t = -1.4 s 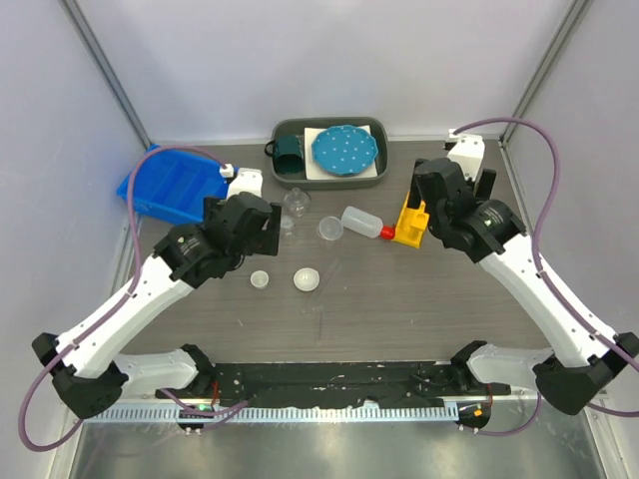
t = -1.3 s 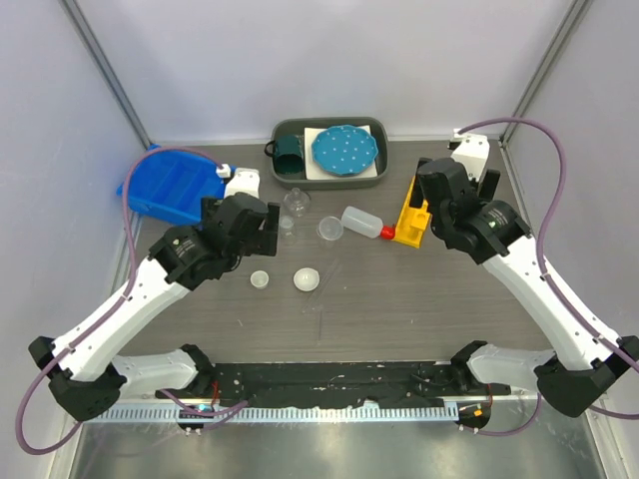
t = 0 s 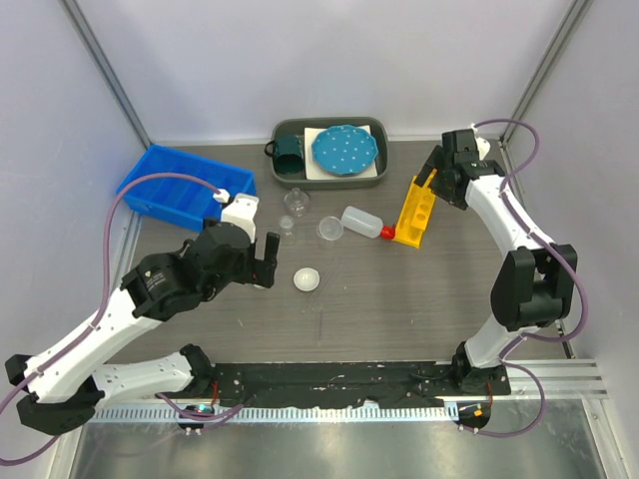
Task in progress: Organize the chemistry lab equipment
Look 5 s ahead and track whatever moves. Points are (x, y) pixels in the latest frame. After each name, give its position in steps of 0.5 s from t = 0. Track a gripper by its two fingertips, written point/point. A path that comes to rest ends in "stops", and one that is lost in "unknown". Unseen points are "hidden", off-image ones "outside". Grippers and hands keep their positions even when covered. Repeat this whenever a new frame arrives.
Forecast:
yellow test tube rack: (415, 210) (419, 216) (422, 223) (422, 240) (415, 244) stops
robot's left gripper: (236, 251)/(276, 262) (229, 255)/(269, 264) (225, 259)/(266, 269) (225, 263)/(265, 272) (230, 268)/(269, 275) (253, 273)/(290, 284) (280, 305)/(311, 316) (284, 307)/(308, 316) (286, 305)/(306, 313) (293, 306)/(311, 314) (304, 303)/(312, 307)
robot's right gripper: (422, 186)/(450, 201) (415, 198)/(441, 210) (420, 205)/(433, 210) (426, 235)/(440, 240) (414, 242)/(432, 248) (416, 219)/(452, 231) (421, 219)/(460, 228) stops

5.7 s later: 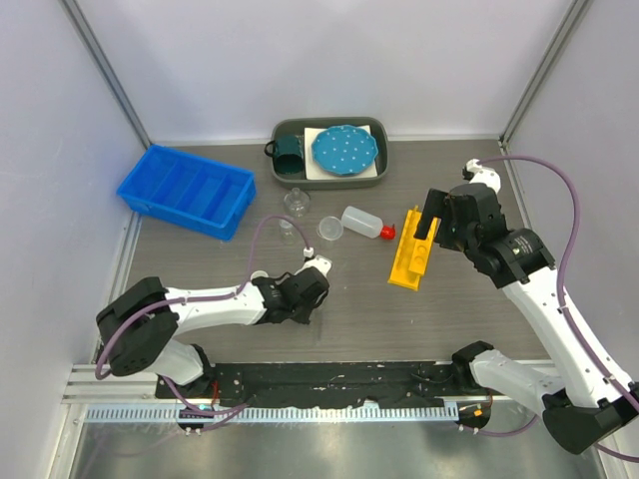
clear glass test tube: hidden hidden (359, 315) (363, 321) (366, 322) (364, 318) (364, 315) (363, 293) (393, 242) (428, 196) (431, 200)
robot's left gripper: (302, 308)/(307, 311) (325, 297)/(331, 300) (328, 325)/(332, 330) (332, 340)/(334, 345) (337, 338)/(337, 343) (339, 332)/(339, 338) (340, 332)/(340, 338) (326, 301)/(342, 327) (273, 267)/(309, 281) (266, 271)/(302, 285) (266, 271)/(302, 286)
robot's right gripper: (420, 225)/(459, 234) (415, 238)/(452, 245) (387, 266)/(412, 262) (387, 295)/(400, 284) (389, 298)/(395, 291) (393, 300)/(396, 294) (392, 294)/(394, 291) (389, 271)/(393, 270) (409, 216)/(417, 216) (442, 175)/(450, 177) (444, 174)/(452, 176)

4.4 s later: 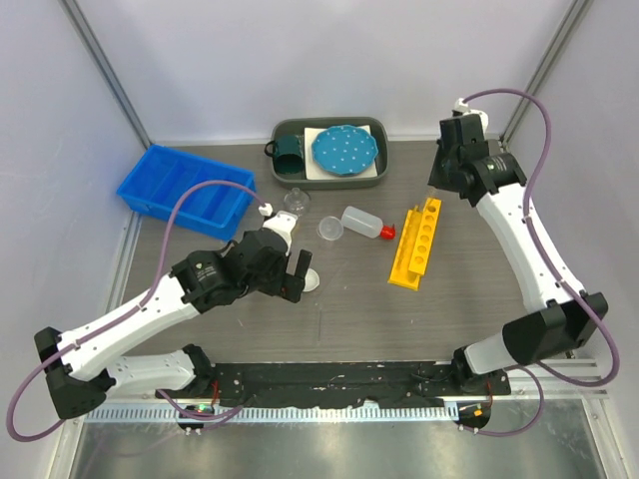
clear glass test tube: (427, 196) (430, 199) (434, 202) (436, 206) (436, 206) (435, 207) (435, 207) hidden hidden hidden hidden
robot's left gripper: (267, 270)/(303, 284) (265, 271)/(302, 286) (265, 271)/(301, 286) (264, 271)/(300, 286) (265, 271)/(301, 286) (267, 272)/(303, 287) (280, 280)/(313, 294) (313, 275)/(339, 289) (330, 277)/(347, 288) (325, 271)/(341, 280) (329, 278)/(342, 285)
robot's right gripper: (436, 179)/(445, 180) (443, 174)/(451, 176) (442, 187)/(449, 189) (438, 197)/(445, 199) (435, 198)/(443, 200) (426, 198)/(452, 204) (432, 184)/(464, 190) (425, 207)/(457, 211) (430, 210)/(462, 213) stops

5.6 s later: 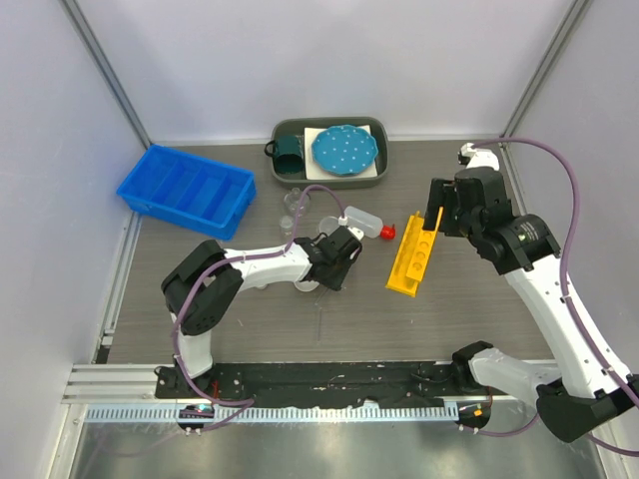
clear glass test tube: (330, 282) (330, 283) (336, 280) (344, 283) (339, 315) (343, 316) (345, 309) (345, 305) (347, 302) (354, 292) (378, 260)
small thin glass tube: (319, 323) (325, 324) (332, 325) (341, 326) (350, 326) (361, 326) (372, 326) (383, 326) (395, 324) (407, 323) (420, 321)
robot's left gripper: (331, 281)/(337, 285) (331, 281)/(335, 284) (337, 273)/(341, 276) (348, 281)/(351, 284) (342, 314)/(343, 318) (346, 311)/(346, 315) (348, 305)/(348, 308) (348, 301)/(348, 304) (348, 301)/(348, 304) (341, 280)/(352, 298) (287, 252)/(321, 263)
robot's right gripper: (428, 215)/(460, 218) (429, 215)/(462, 218) (427, 216)/(460, 219) (415, 251)/(443, 247) (390, 280)/(404, 275) (384, 279)/(391, 275) (368, 282)/(375, 278) (358, 287)/(364, 284) (355, 287)/(358, 286) (361, 280)/(364, 279) (383, 244)/(389, 244)

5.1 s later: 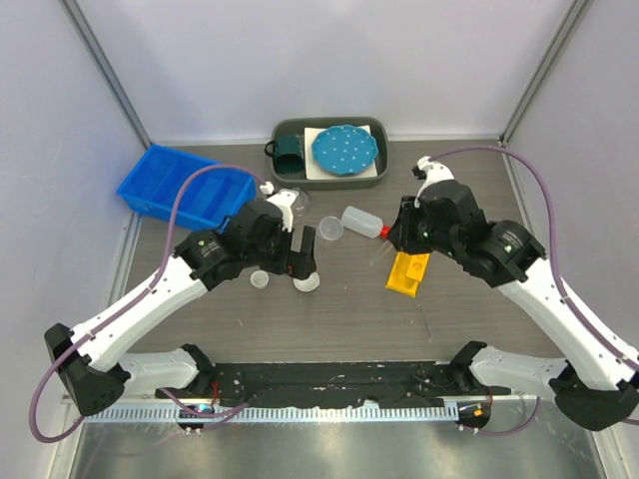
clear glass test tube: (387, 247) (425, 213) (429, 207) (434, 206) (431, 217) stops
small thin glass tube: (424, 320) (438, 318) (451, 315) (466, 311) (481, 306) (497, 301) hidden hidden hidden hidden hidden
robot's left gripper: (280, 256)/(315, 266) (271, 264)/(306, 275) (269, 263)/(303, 276) (269, 263)/(304, 277) (269, 264)/(303, 278) (268, 264)/(303, 278) (269, 264)/(303, 278) (271, 268)/(305, 282) (272, 275)/(304, 290) stops
robot's right gripper: (390, 234)/(397, 234) (431, 205)/(437, 206) (434, 196)/(441, 197) (439, 194)/(445, 195) (432, 210)/(438, 211) (428, 220)/(434, 221) (417, 223)/(442, 228) (465, 211)/(496, 223) (516, 238)/(534, 256) (527, 233)/(541, 253) (513, 227)/(529, 246)

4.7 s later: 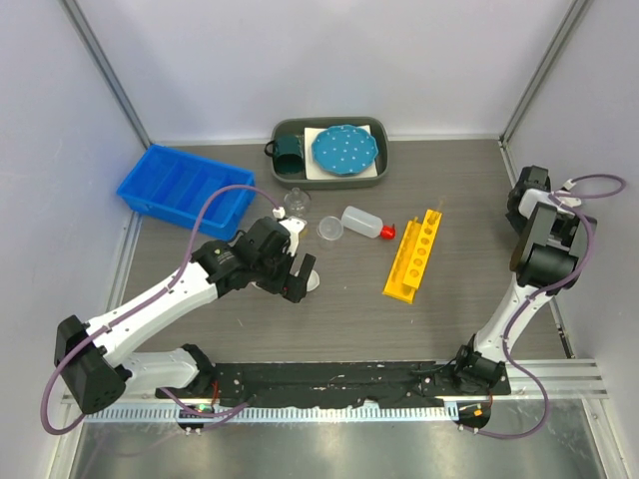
robot's left gripper: (272, 277)/(305, 293) (271, 276)/(304, 291) (273, 264)/(308, 276) (266, 256)/(303, 264) (248, 264)/(284, 271) (246, 268)/(282, 275) (246, 269)/(283, 277) (247, 269)/(284, 277) (250, 265)/(287, 274) (257, 257)/(295, 262) (246, 225)/(284, 219)
robot's right gripper: (521, 230)/(535, 250) (502, 214)/(520, 232) (498, 187)/(520, 206) (495, 165)/(527, 181) (523, 175)/(556, 193) (527, 211)/(547, 233) (538, 241)/(549, 263) (530, 255)/(543, 279) (515, 221)/(533, 248) (450, 162)/(481, 180) (372, 184)/(404, 186)

